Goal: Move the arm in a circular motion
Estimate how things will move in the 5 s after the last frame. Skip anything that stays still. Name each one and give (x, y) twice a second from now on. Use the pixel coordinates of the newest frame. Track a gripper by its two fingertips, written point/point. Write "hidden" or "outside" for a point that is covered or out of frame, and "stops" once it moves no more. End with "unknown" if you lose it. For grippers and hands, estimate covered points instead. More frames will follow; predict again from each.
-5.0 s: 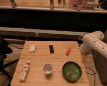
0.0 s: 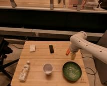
robot's right gripper: (72, 59)/(70, 49) (71, 58)/(69, 48) (71, 58)/(69, 48) (70, 57)/(67, 47) (69, 57)/(67, 47) (69, 58)/(66, 48) (68, 58)/(64, 48) (67, 58)/(64, 48) (68, 58)/(64, 48) (67, 58)/(64, 49) (66, 59)/(63, 49)

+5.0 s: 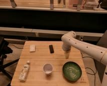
robot's right gripper: (66, 59)/(63, 49) (67, 59)/(63, 50) (66, 60)/(62, 50) (66, 60)/(62, 51) (67, 61)/(63, 51) (67, 61)/(62, 51) (67, 61)/(62, 52) (67, 61)/(62, 52) (66, 61)/(61, 52) stops

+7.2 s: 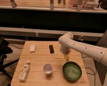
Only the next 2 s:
robot's right gripper: (67, 61)/(62, 53) (65, 57)/(64, 55) (64, 56)/(63, 55) (61, 54)/(61, 54) (59, 53)/(59, 53)

